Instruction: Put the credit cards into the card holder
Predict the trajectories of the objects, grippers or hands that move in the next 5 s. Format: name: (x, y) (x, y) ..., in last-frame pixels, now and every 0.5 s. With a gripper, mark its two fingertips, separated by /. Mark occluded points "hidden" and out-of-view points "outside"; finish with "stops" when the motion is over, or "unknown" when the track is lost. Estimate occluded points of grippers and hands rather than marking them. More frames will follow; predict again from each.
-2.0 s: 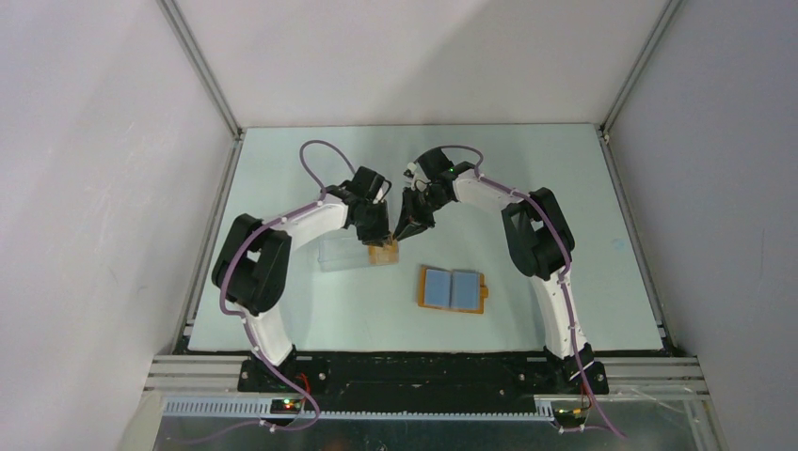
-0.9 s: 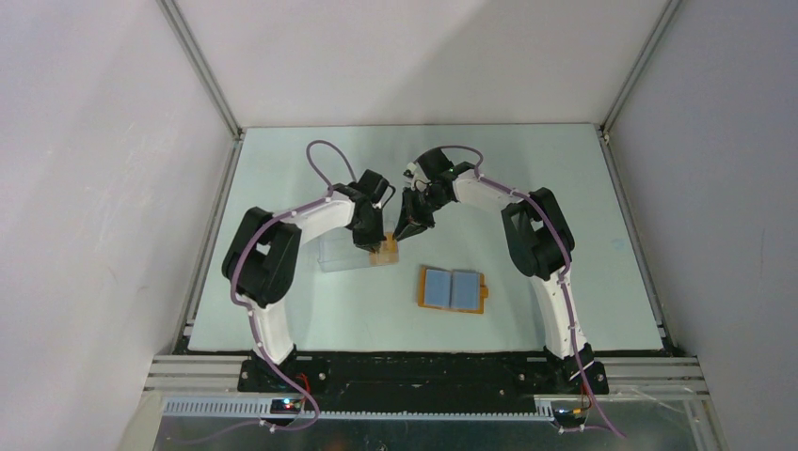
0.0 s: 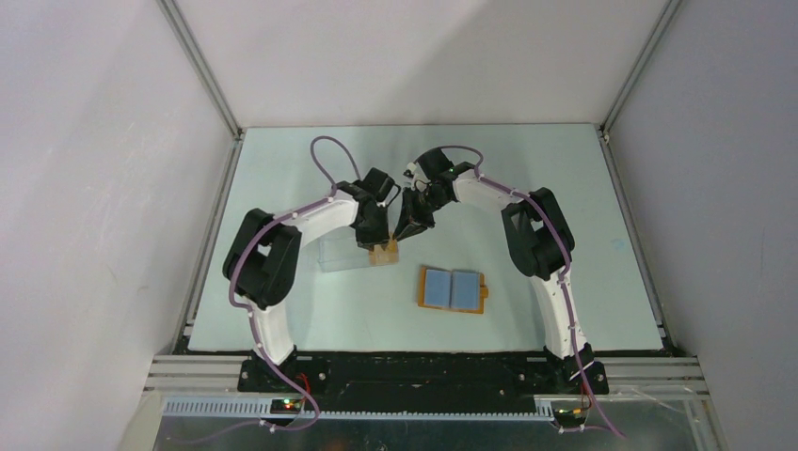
orange credit card: (384, 248) (384, 248) (384, 248) (383, 248) (384, 248) (389, 248) (386, 246) (391, 241) (400, 234) (407, 230) (415, 239)
robot's left gripper: (373, 248)/(383, 247) (374, 247)/(380, 246) (378, 248)/(378, 248) (380, 243)/(380, 243) (382, 242)/(385, 242) (390, 241)/(393, 240) (393, 246)/(393, 246) (379, 209)/(379, 209) (402, 232)/(402, 232) (405, 232)/(405, 232) (404, 237)/(407, 236)
robot's right gripper: (396, 239)/(397, 239) (396, 239)/(397, 239) (396, 239)/(397, 240) (396, 240)/(397, 240) (397, 240)/(397, 240) (397, 240)/(398, 241) (397, 241)/(398, 241) (409, 229)/(426, 234) (429, 230)/(433, 234) (416, 230)/(416, 232) (408, 237)/(408, 237)

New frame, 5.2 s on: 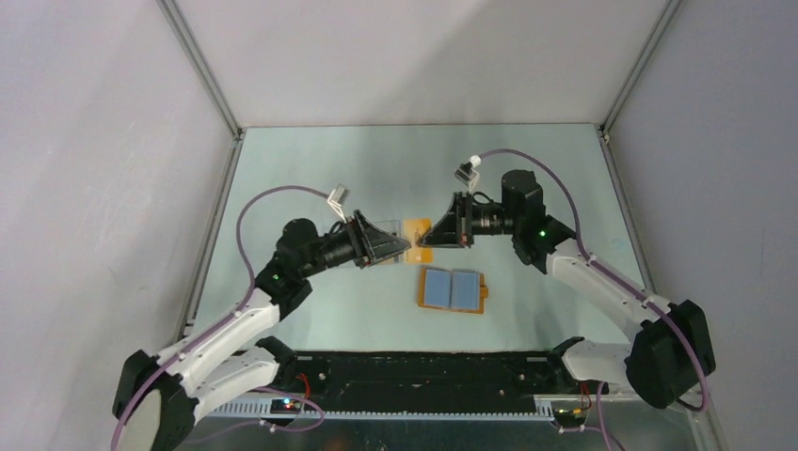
orange credit card: (418, 242) (459, 280) (458, 279) (456, 280) (454, 290) (450, 294) (443, 295) stops
robot's left gripper: (404, 247)/(410, 243) (409, 284)/(416, 281) (411, 295)/(412, 295) (416, 294)/(417, 293) stops
robot's right gripper: (420, 242)/(420, 242) (459, 281)/(459, 281) (461, 277)/(461, 277) (454, 279)/(454, 279) (451, 290)/(451, 290) (450, 295)/(450, 295) (442, 295)/(443, 296) (432, 291)/(451, 298) (420, 289)/(440, 297) (417, 292)/(441, 298) (426, 292)/(454, 292)

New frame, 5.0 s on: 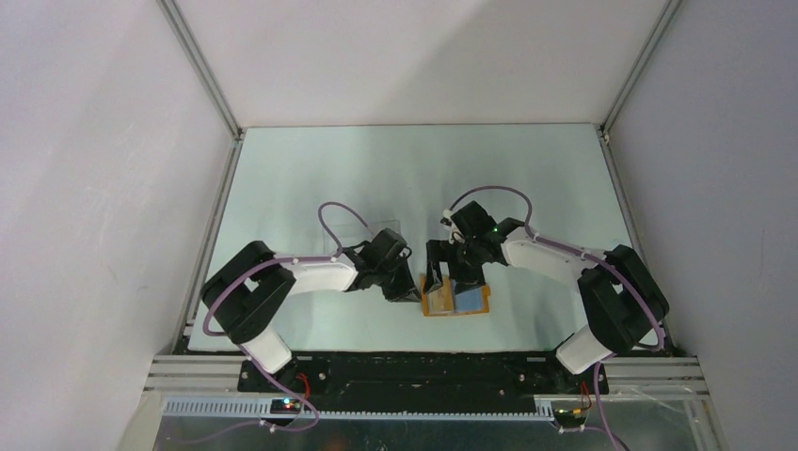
robot's left gripper: (420, 298)/(420, 298) (415, 290)/(423, 287) (426, 284)/(434, 281) (424, 292)/(431, 289) (427, 290)/(428, 290) (438, 281)/(439, 281) (442, 283)/(450, 280) (448, 279)/(455, 276) (446, 283)/(454, 280) (433, 290)/(439, 289) (423, 294)/(429, 293)
robot's right gripper: (426, 292)/(454, 292) (438, 294)/(460, 293) (448, 297)/(451, 297) (448, 300)/(448, 300) (446, 301)/(446, 301) (446, 291)/(453, 292) (449, 285)/(465, 288) (449, 292)/(460, 294) (455, 293)/(460, 294) (454, 295)/(475, 295) (451, 289)/(476, 288)

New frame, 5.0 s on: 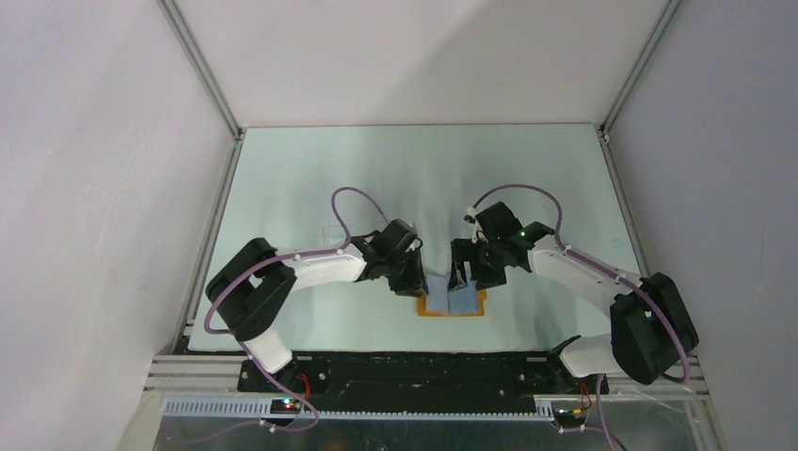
robot's left gripper: (422, 294)/(428, 293) (407, 274)/(417, 272) (361, 248)/(371, 243) (373, 239)/(379, 237) (379, 240)/(383, 238) (383, 243)/(388, 241) (379, 250)/(384, 248) (382, 250)/(383, 250) (385, 243)/(385, 243) stops
robot's right gripper: (450, 288)/(474, 288) (435, 292)/(449, 293) (417, 274)/(431, 275) (405, 240)/(418, 244) (397, 241)/(406, 243) (400, 247)/(404, 247) stops

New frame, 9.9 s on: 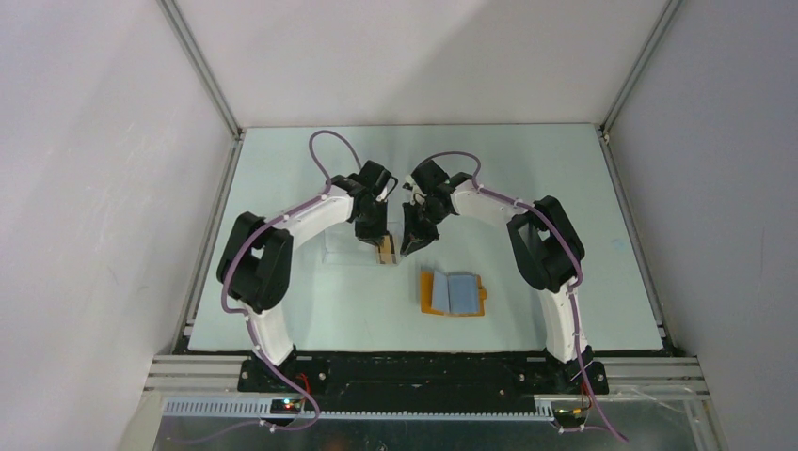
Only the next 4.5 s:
orange credit card with black stripe: (388, 248) (386, 250) (384, 252) (385, 252) (386, 250) (383, 250) (382, 248) (382, 225) (401, 218) (406, 221)
robot's left gripper: (381, 244)/(382, 244) (387, 241)/(391, 241) (392, 239)/(396, 239) (388, 240)/(398, 239) (384, 244)/(399, 242) (391, 246)/(393, 246) (382, 242)/(382, 242) (379, 218)/(379, 218) (401, 215)/(401, 215) (399, 221)/(404, 216)
robot's right gripper: (403, 253)/(403, 253) (403, 254)/(403, 254) (401, 255)/(401, 255) (402, 256)/(402, 256) (402, 255)/(402, 255) (401, 255)/(401, 255) (394, 246)/(405, 247) (405, 220)/(419, 223) (406, 224)/(409, 227) (407, 225)/(407, 225)

